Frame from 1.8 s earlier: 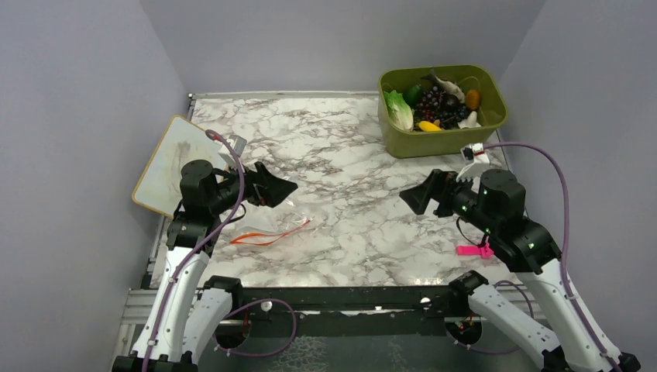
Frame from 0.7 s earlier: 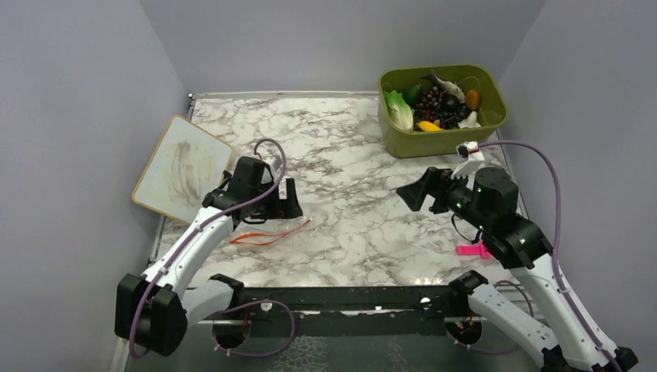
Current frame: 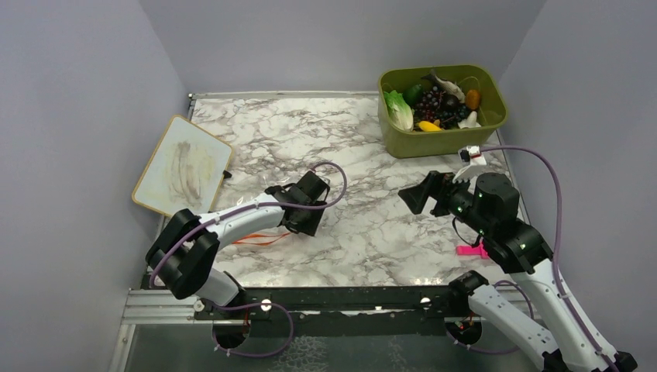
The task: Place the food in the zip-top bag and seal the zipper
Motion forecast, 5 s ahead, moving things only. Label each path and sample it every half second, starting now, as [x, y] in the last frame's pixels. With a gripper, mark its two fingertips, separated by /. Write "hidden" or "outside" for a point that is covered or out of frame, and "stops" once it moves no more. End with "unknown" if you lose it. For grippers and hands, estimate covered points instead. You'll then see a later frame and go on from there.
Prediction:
clear zip-top bag with orange zipper: [271, 223] [275, 228] [291, 220] [291, 222] [287, 226] [284, 226] [297, 227] [305, 226] [306, 222] [309, 220] [318, 214]
robot's left gripper: [300, 226]/[312, 231] [318, 211]/[318, 211] [319, 189]/[319, 189] [306, 191]/[306, 191] [302, 190]/[302, 190] [298, 190]/[298, 190] [299, 192]/[300, 191] [296, 192]/[318, 187] [307, 201]/[319, 201] [306, 212]/[316, 212] [305, 205]/[305, 205]
robot's right gripper: [401, 190]/[427, 188] [400, 192]/[424, 189] [379, 204]/[390, 201] [353, 218]/[361, 216] [315, 235]/[324, 230] [304, 237]/[315, 232] [316, 226]/[318, 225] [320, 215]/[321, 215] [324, 210]/[325, 210] [325, 208]/[326, 208] [343, 208]/[345, 208]

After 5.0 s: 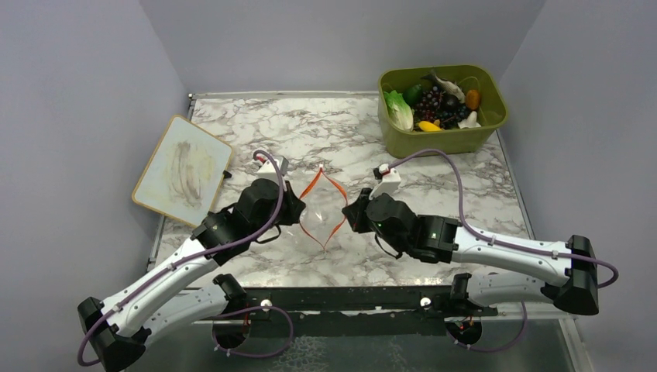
clear zip-top bag with orange zipper: [318, 214] [321, 205] [320, 197] [321, 197] [320, 199] [320, 199] [320, 199] [315, 189] [315, 193] [322, 202] [315, 198]
green lettuce head: [399, 110] [399, 110] [399, 110] [399, 110] [399, 110] [399, 110] [399, 110] [401, 109] [404, 104] [399, 104] [397, 135]
dark green avocado: [414, 95] [414, 95] [414, 95] hidden hidden hidden hidden hidden hidden hidden [399, 115]
robot's left gripper: [304, 204]/[304, 204] [303, 189]/[303, 189] [309, 187]/[309, 187] [311, 189]/[311, 189] [309, 192]/[309, 192] [309, 192]/[309, 192] [309, 192]/[309, 192] [301, 184]/[301, 184] [302, 179]/[302, 179] [322, 197]/[322, 197] [319, 193]/[319, 193]
robot's right gripper: [345, 208]/[346, 208] [347, 215]/[354, 215] [340, 167]/[365, 160] [368, 112]/[388, 108] [380, 95]/[390, 94] [389, 93]/[398, 93] [384, 106]/[393, 105] [389, 107]/[390, 107] [404, 95]/[405, 95] [410, 102]/[412, 102] [404, 121]/[405, 121]

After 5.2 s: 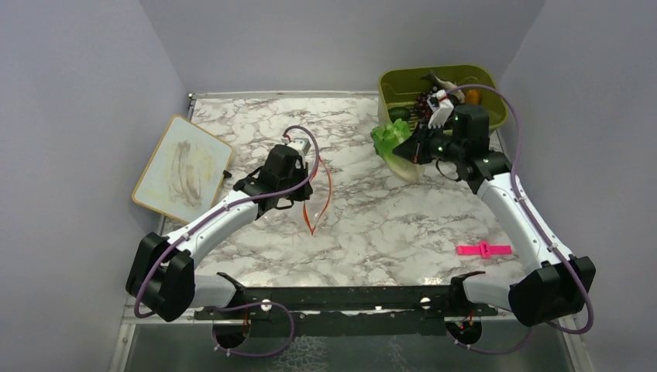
clear zip-top bag with orange zipper: [312, 196] [308, 199] [306, 198] [294, 194] [288, 192] [287, 191] [287, 191] [286, 191] [296, 197] [304, 204] [306, 203]
green lettuce head: [396, 149] [365, 215] [368, 251] [372, 259] [371, 258] [371, 259] [371, 264] [368, 253] [347, 215] [326, 185] [328, 180]
robot's left gripper: [313, 191]/[313, 191] [311, 194]/[311, 194] [311, 193]/[311, 193] [301, 184]/[301, 184] [299, 184]/[299, 184] [298, 183]/[298, 183] [297, 183]/[297, 183] [297, 184]/[297, 184] [309, 190]/[309, 190] [319, 199]/[319, 199] [319, 199]/[319, 199]
robot's right gripper: [393, 151]/[394, 151] [374, 202]/[376, 202] [361, 216]/[383, 209] [358, 220]/[369, 197] [372, 255]/[365, 220] [365, 276]/[357, 243] [361, 268]/[356, 238] [357, 244]/[357, 239] [347, 206]/[350, 201] [327, 173]/[329, 169] [333, 174]/[336, 171]

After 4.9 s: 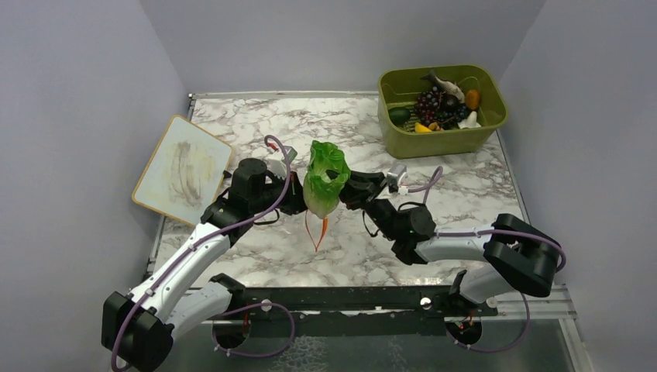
clear zip-top bag with orange zipper: [307, 206] [300, 193] [305, 183] [309, 179] [304, 194] [312, 188] [309, 202] [313, 205] [308, 200] [302, 193] [301, 192]
green lettuce head: [325, 179] [340, 186] [344, 175] [348, 168] [348, 179] [348, 160] [346, 177] [346, 178] [339, 190] stops
robot's left gripper: [318, 200]/[318, 200] [323, 190]/[323, 190] [330, 182]/[330, 182] [332, 173]/[332, 173] [332, 170]/[332, 170] stops
robot's right gripper: [328, 170]/[331, 167] [344, 179]/[347, 177] [346, 171]/[349, 169] [349, 158]/[352, 157] [353, 171]/[355, 169] [351, 147]/[353, 146] [345, 176]/[347, 174] [347, 171]/[355, 164] [336, 179]/[350, 169] [368, 176]/[382, 170] [375, 173]/[389, 169]

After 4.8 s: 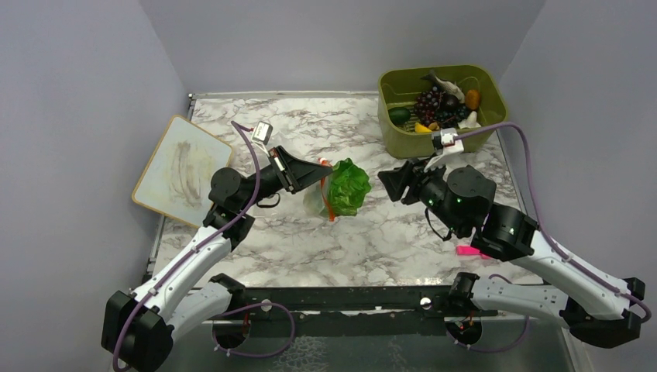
clear zip-top bag with orange zipper: [301, 192] [301, 192] [299, 191] [298, 190] [298, 190] [298, 190] [316, 185] [336, 179] [339, 181] [341, 177] [333, 175]
green lettuce head: [339, 189] [339, 189] [338, 188] [337, 187] [337, 186] [336, 186] [335, 179] [337, 173] stops
robot's left gripper: [332, 167]/[332, 167] [330, 166]/[330, 166] [329, 165]/[329, 165] [328, 164]/[328, 164] [328, 163]/[328, 163] [328, 163]/[328, 163] [329, 165]/[329, 165] [322, 167]/[322, 167] [315, 163]/[315, 163] [332, 152]/[332, 152] [343, 166]/[343, 166]
robot's right gripper: [381, 171]/[395, 168] [385, 159]/[398, 158] [358, 198]/[364, 199] [351, 200]/[354, 201] [346, 196]/[348, 198] [338, 203]/[340, 204] [343, 193]/[343, 193] [361, 168]/[361, 167] [363, 165]/[364, 164] [360, 155]/[361, 154] [355, 164]/[355, 164]

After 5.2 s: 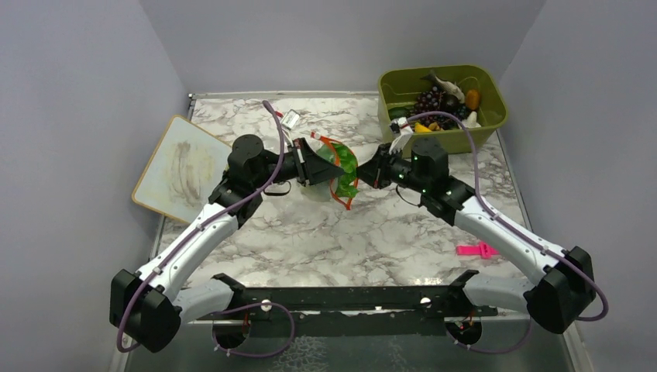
clear zip-top bag with orange zipper: [328, 175] [345, 179] [365, 184] [341, 184] [332, 185] [331, 189] [331, 193] [333, 202] [326, 208] [322, 209] [319, 208]
green lettuce head: [333, 174] [345, 179] [373, 188] [340, 189] [331, 188] [332, 190] [332, 192] [334, 200] [327, 206] [323, 207] [321, 208]
robot's left gripper: [344, 169]/[344, 169] [341, 167]/[341, 167] [341, 182]/[341, 182] [337, 176]/[337, 176] [329, 175]/[329, 175] [326, 160]/[326, 160] [324, 180]/[324, 180] [326, 188]/[326, 188] [319, 194]/[319, 194] [316, 192]/[316, 192] [315, 190]/[315, 190]
robot's right gripper: [353, 171]/[353, 170] [351, 168]/[352, 168] [350, 168]/[351, 168] [353, 178]/[354, 177] [355, 194]/[356, 194] [345, 193]/[346, 193] [345, 197]/[351, 195] [357, 169]/[374, 161] [366, 136]/[393, 125] [408, 99]/[431, 91] [422, 94]/[440, 84]

